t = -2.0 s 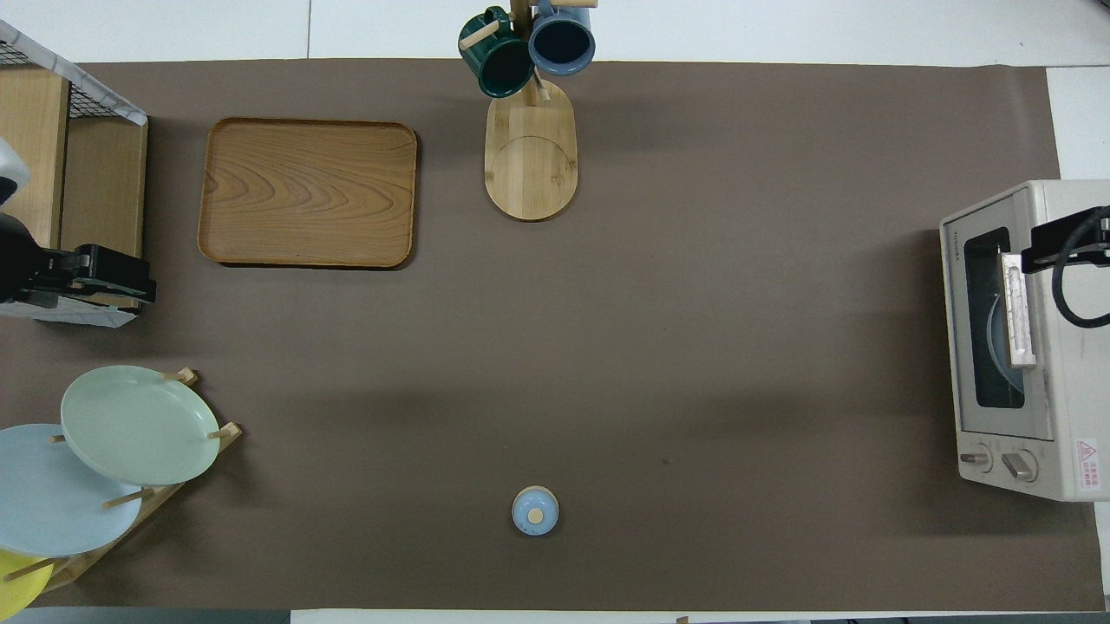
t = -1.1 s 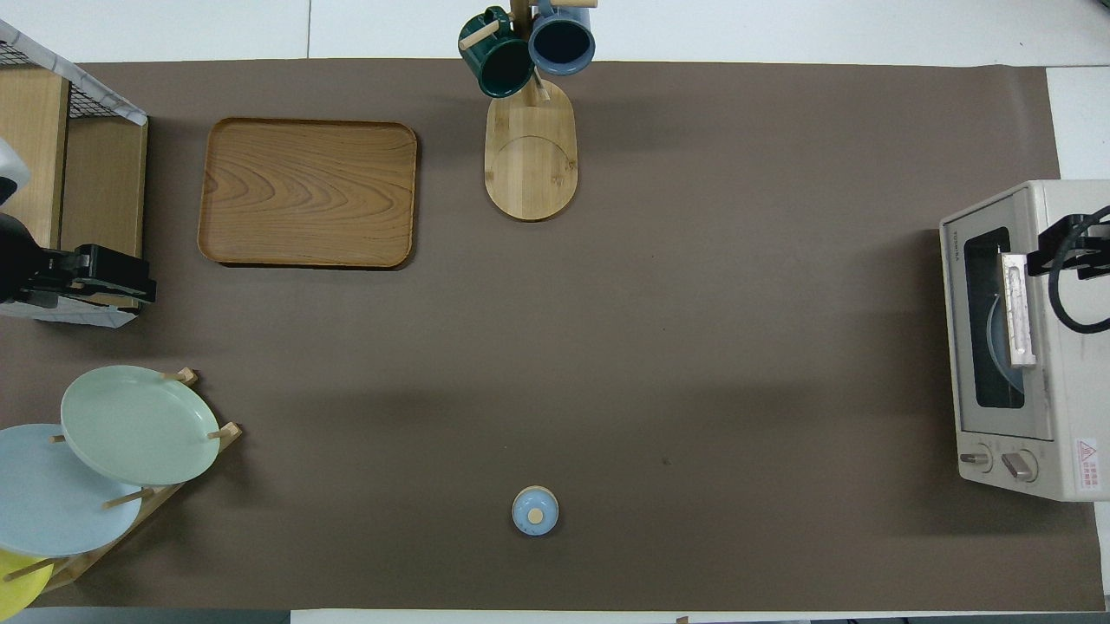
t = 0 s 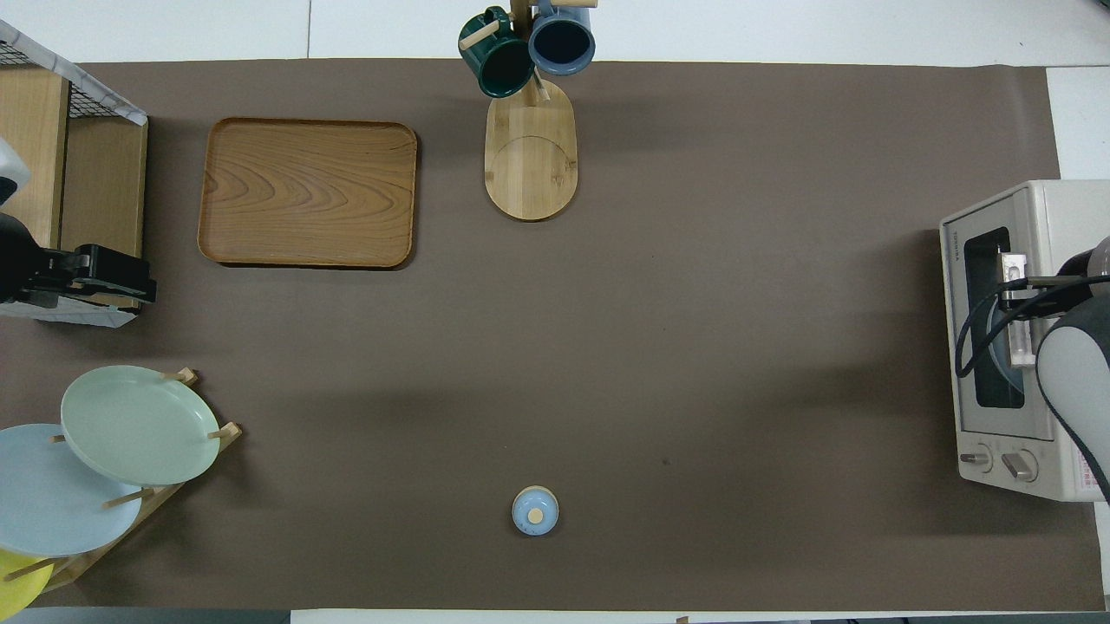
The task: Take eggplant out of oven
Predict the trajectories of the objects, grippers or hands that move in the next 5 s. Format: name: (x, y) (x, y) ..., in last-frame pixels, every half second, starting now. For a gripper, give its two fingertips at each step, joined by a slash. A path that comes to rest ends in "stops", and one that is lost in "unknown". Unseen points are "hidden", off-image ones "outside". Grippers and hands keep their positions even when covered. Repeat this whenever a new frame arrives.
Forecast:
toaster oven door: (996, 315) (981, 316) (930, 320) (905, 324) stops
robot's right gripper: (1020, 311)/(1019, 311) (989, 311)/(988, 311) (882, 310)/(881, 310) (840, 305)/(839, 305) (838, 301)/(838, 301) (838, 303)/(837, 303) (832, 307)/(832, 307) (875, 312)/(845, 312) (933, 320)/(880, 322) (916, 330)/(903, 330) (820, 322)/(818, 322)

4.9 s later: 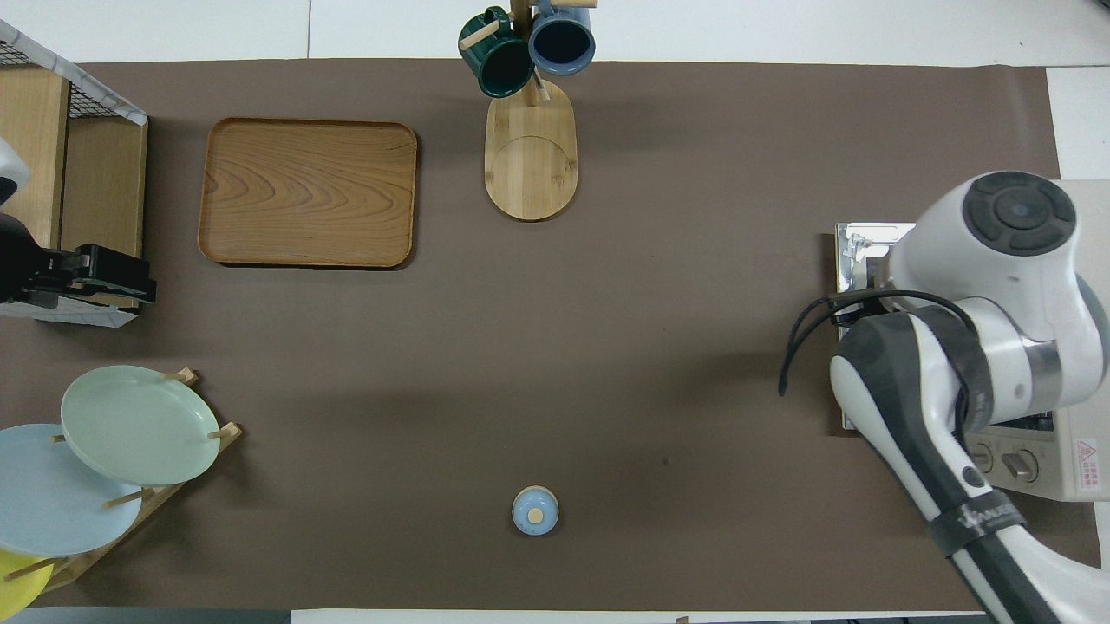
toaster oven door: (898, 326) (898, 326) (898, 326) (898, 326) (898, 326) (898, 326) (898, 326) (903, 324) (973, 318) (996, 315) (996, 315)
light blue plate: hidden (741, 324) (588, 340) stops
robot's left gripper: (143, 288)/(50, 294) (143, 288)/(50, 294) (143, 288)/(50, 294) (143, 288)/(50, 294) (144, 289)/(51, 295) (191, 296)/(99, 298) (386, 330)/(303, 348) (542, 328)/(480, 363) (585, 314)/(528, 344) (608, 315)/(556, 341) (608, 329)/(567, 349)
robot's right gripper: (867, 323)/(865, 323) (677, 332)/(675, 332) (523, 333)/(521, 333) (537, 320)/(513, 316) (688, 296)/(671, 294) (782, 331)/(781, 331) (816, 336)/(815, 336) (836, 327)/(835, 327) (943, 306)/(942, 306) (1030, 296)/(1020, 298) outside/(1046, 304)

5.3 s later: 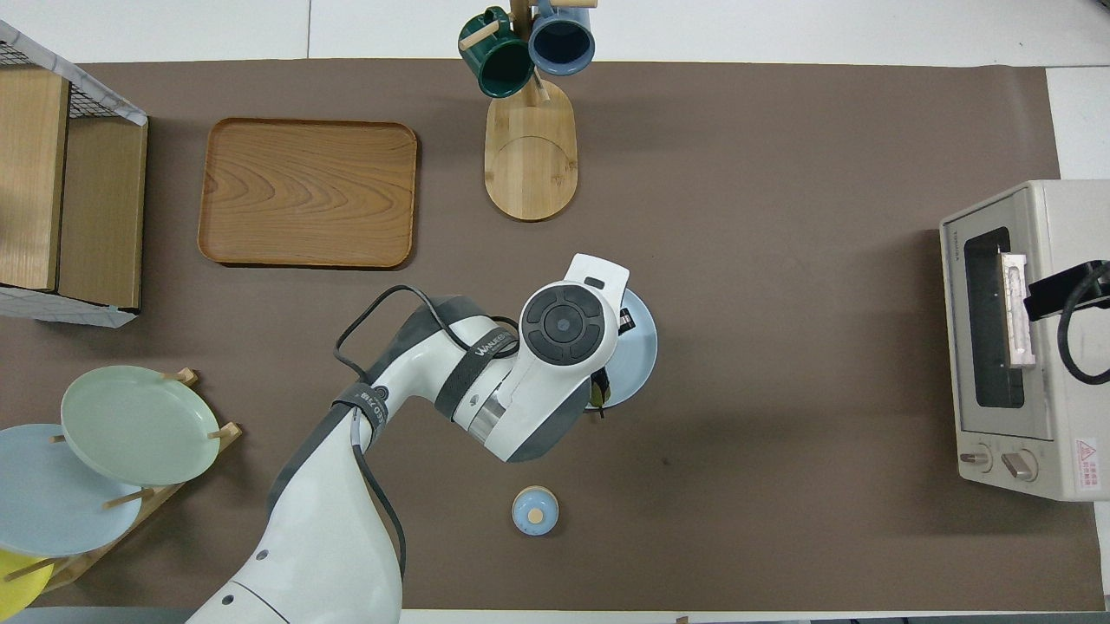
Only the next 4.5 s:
purple eggplant: (588, 347) (544, 307) (390, 240) (295, 184) (305, 189) stops
robot's left gripper: (596, 334)/(578, 342) (550, 295)/(532, 303) (378, 223)/(359, 229) (306, 173)/(287, 178) (309, 173)/(280, 177) (282, 157)/(217, 168) (185, 198)/(99, 210) (166, 282)/(76, 294) (144, 286)/(47, 298) (144, 288)/(48, 299)
robot's right gripper: outside/(1037, 308) outside/(1034, 307) outside/(1036, 313) outside/(1031, 313) outside/(1033, 308) outside/(1028, 276) stops

